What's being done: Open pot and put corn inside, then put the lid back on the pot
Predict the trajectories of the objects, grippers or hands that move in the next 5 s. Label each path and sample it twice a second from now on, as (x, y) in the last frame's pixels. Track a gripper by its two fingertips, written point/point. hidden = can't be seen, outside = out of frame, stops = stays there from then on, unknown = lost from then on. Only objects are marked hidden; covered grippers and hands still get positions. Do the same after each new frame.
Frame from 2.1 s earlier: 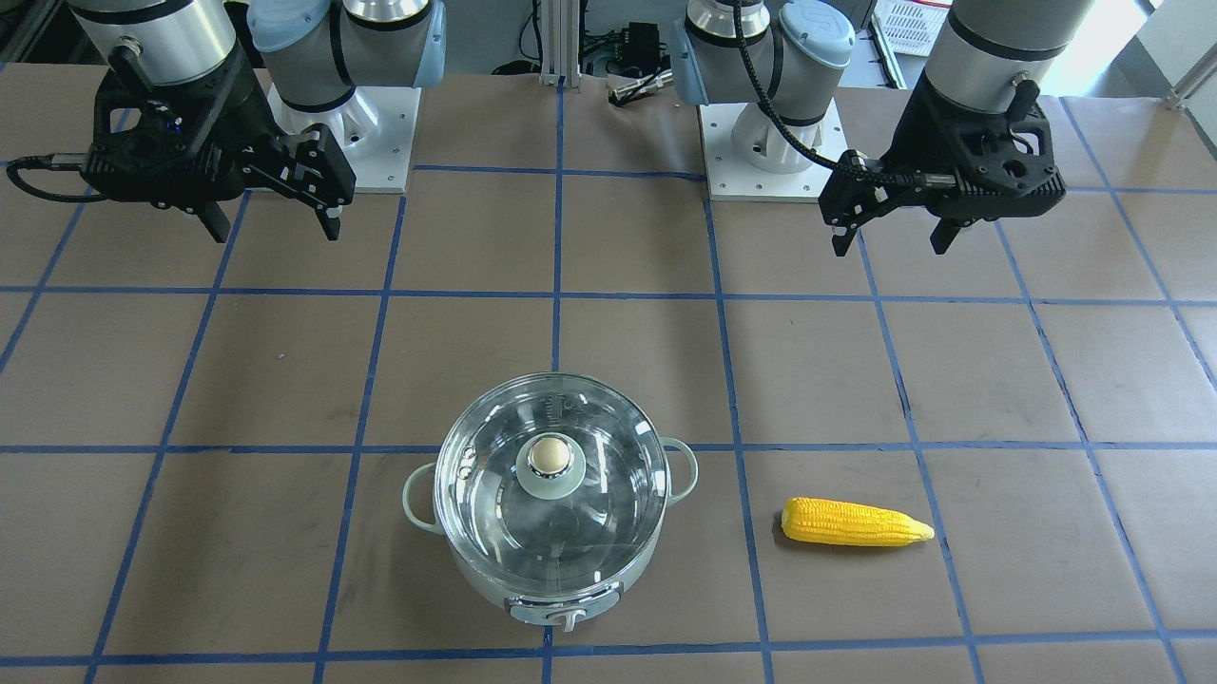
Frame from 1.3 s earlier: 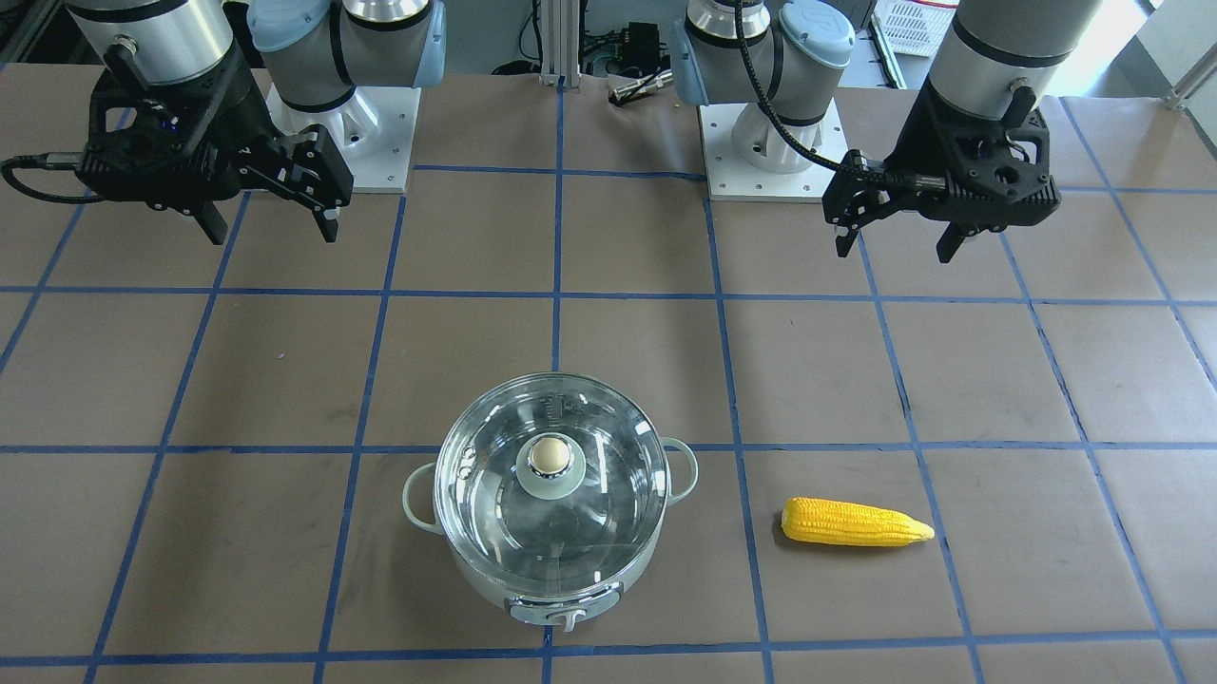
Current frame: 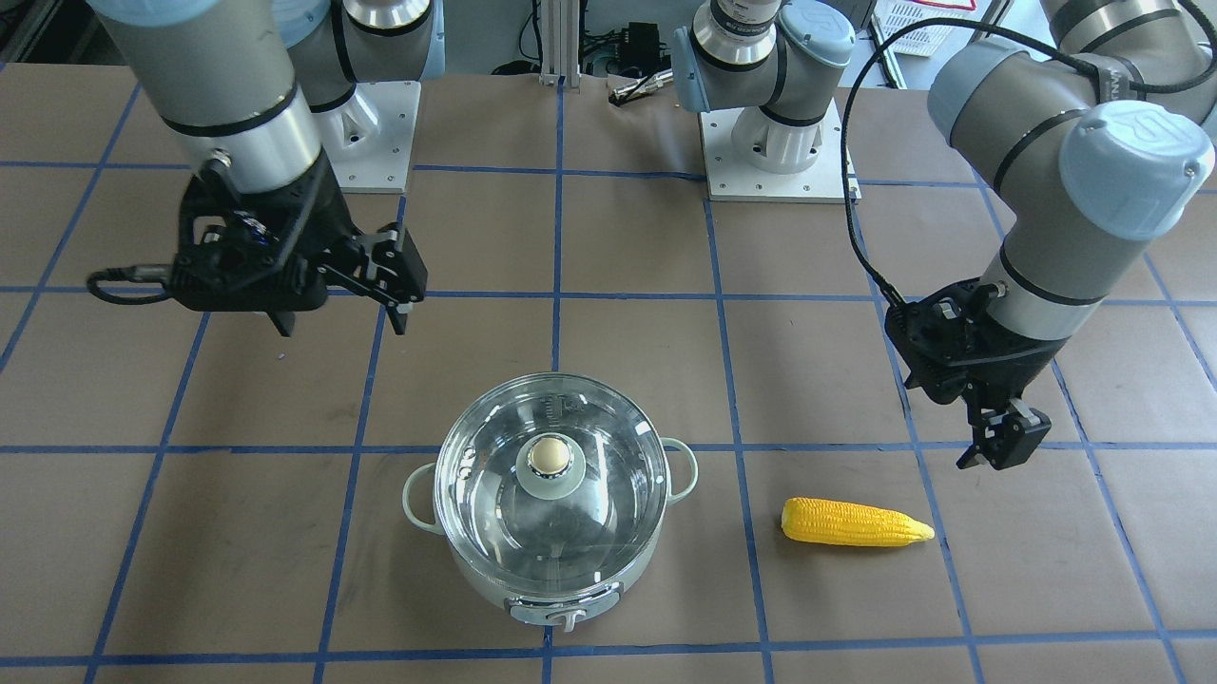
glass pot lid: (551, 477) (551, 477) (551, 477) (551, 477) (552, 477) (554, 478) (555, 479) (487, 408) (404, 323) (315, 241) (311, 237)
yellow corn cob: (854, 523) (854, 523) (854, 523) (854, 523) (854, 523) (854, 523) (854, 523) (883, 493) (884, 461) (767, 438) (694, 452)
robot's left gripper: (963, 459)/(913, 387) (933, 492)/(900, 418) (911, 530)/(890, 456) (900, 546)/(881, 474) (884, 549)/(867, 478) (876, 552)/(859, 483) (866, 547)/(854, 495) (896, 526)/(887, 493) (905, 481)/(893, 453) (771, 452)/(761, 428) (650, 460)/(641, 437)
robot's right gripper: (396, 329)/(292, 329) (538, 395)/(442, 390) (582, 470)/(492, 466) (581, 482)/(498, 478) (591, 476)/(511, 473) (591, 475)/(522, 473) (581, 475)/(534, 475) (560, 435)/(509, 436) (428, 306)/(371, 307) (332, 222)/(275, 224) (327, 218)/(272, 220)

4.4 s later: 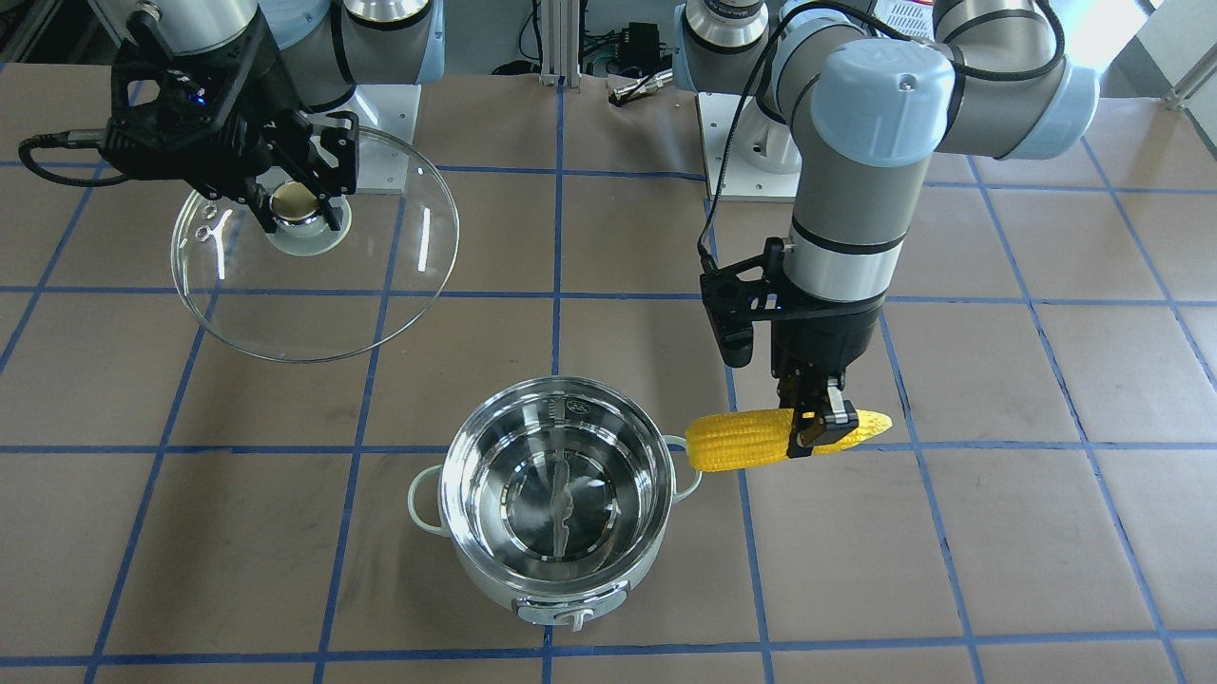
glass pot lid: (316, 241) (312, 238) (308, 235) (304, 232) (303, 232) (302, 232) (302, 233) (337, 270) (390, 325) (444, 380) (481, 414)
yellow corn cob: (784, 435) (710, 449) (637, 462) (568, 476) (559, 487) (551, 491) (544, 482) stops
robot's left gripper: (799, 453)/(788, 429) (671, 458)/(661, 435) (601, 474)/(593, 451) (584, 492)/(577, 469) (568, 495)/(560, 472) (574, 505)/(555, 448) (604, 467)/(563, 400) (788, 430)/(706, 369) (848, 413)/(751, 376) (873, 378)/(775, 359) (875, 341)/(784, 334)
robot's right gripper: (339, 229)/(282, 230) (328, 218)/(272, 219) (326, 218)/(270, 220) (326, 218)/(271, 220) (326, 218)/(270, 219) (325, 218)/(269, 220) (325, 219)/(269, 221) (325, 220)/(269, 222) (330, 241)/(273, 242) (462, 363)/(410, 364) (555, 431)/(506, 430)

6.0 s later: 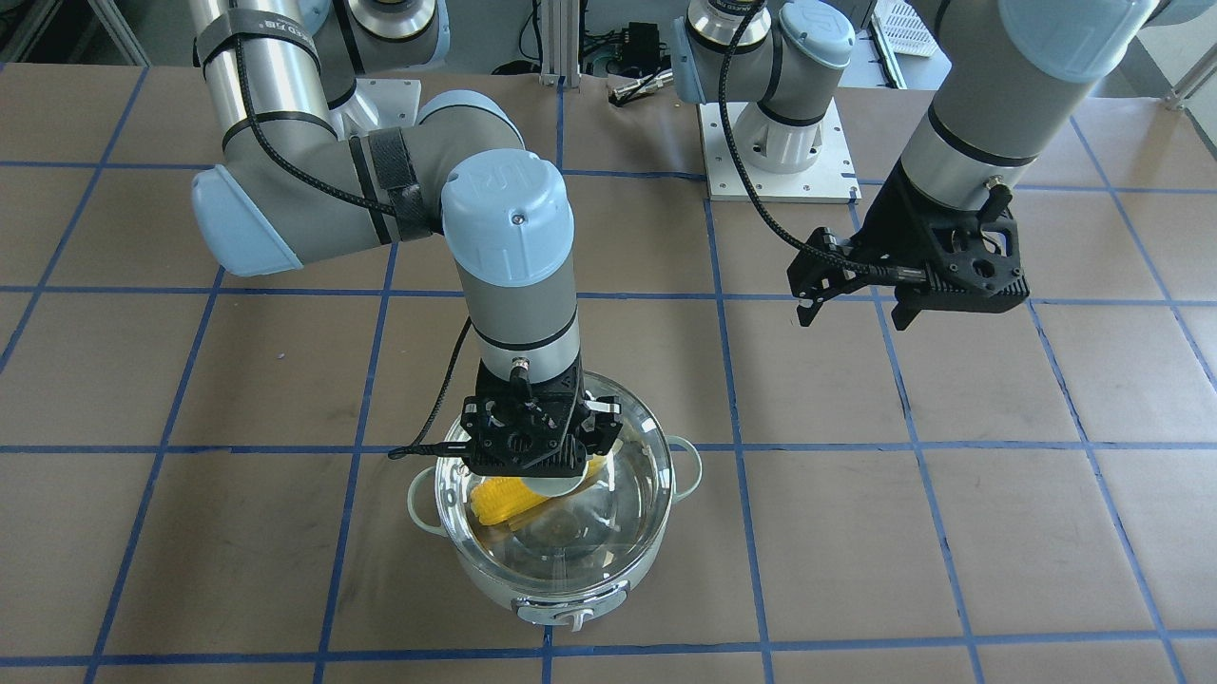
robot's left gripper: (891, 324)/(805, 321) (898, 324)/(812, 322) (896, 297)/(810, 295) (896, 292)/(810, 289) (895, 292)/(809, 290) (893, 287)/(807, 285) (890, 287)/(805, 284) (890, 286)/(805, 284) (910, 294)/(823, 296) stops
robot's right gripper: (576, 473)/(529, 472) (576, 472)/(529, 472) (576, 472)/(529, 472) (577, 475)/(531, 475) (578, 475)/(531, 475) (583, 477)/(535, 477) (607, 467)/(518, 469) (599, 473)/(522, 474) (577, 480)/(531, 480) stops

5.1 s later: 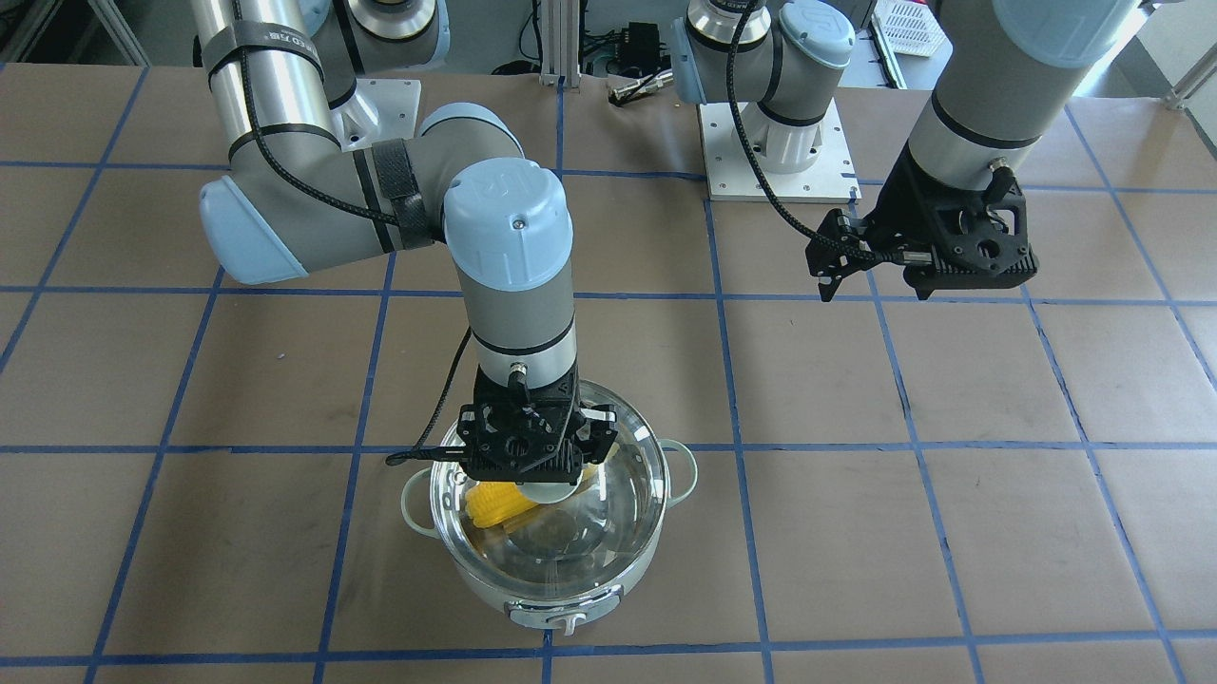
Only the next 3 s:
robot's right gripper: (570, 482)/(524, 481) (571, 483)/(525, 482) (572, 481)/(526, 480) (578, 481)/(520, 480) (582, 449)/(491, 449) (416, 300)/(315, 302) (324, 214)/(219, 216)

